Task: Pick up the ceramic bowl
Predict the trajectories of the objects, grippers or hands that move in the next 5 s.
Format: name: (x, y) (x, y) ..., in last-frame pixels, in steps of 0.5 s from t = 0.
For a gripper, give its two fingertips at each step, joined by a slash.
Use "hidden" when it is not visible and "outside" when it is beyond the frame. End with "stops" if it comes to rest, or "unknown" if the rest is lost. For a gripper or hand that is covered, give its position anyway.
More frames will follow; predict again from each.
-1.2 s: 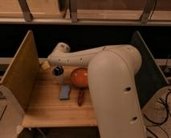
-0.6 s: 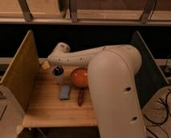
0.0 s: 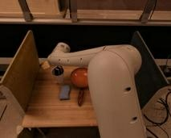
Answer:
robot's right gripper: (44, 68)/(57, 58) (45, 69)/(58, 58) (60, 64)/(71, 53) (62, 63)/(75, 52) (71, 71)/(84, 62) (74, 72)/(88, 64) (75, 74)/(90, 68) (81, 81)/(96, 76) (81, 82)/(97, 77) (82, 77)/(98, 77) (82, 78)/(98, 77)

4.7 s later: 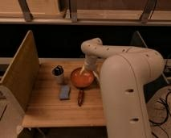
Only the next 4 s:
robot's right gripper: (82, 77)/(98, 77) (82, 78)/(98, 77) (82, 80)/(97, 82) (82, 81)/(98, 82) (82, 85)/(96, 86) (87, 85)/(92, 86) (91, 81)/(91, 82) (91, 76)/(92, 76) (91, 74)/(92, 74)

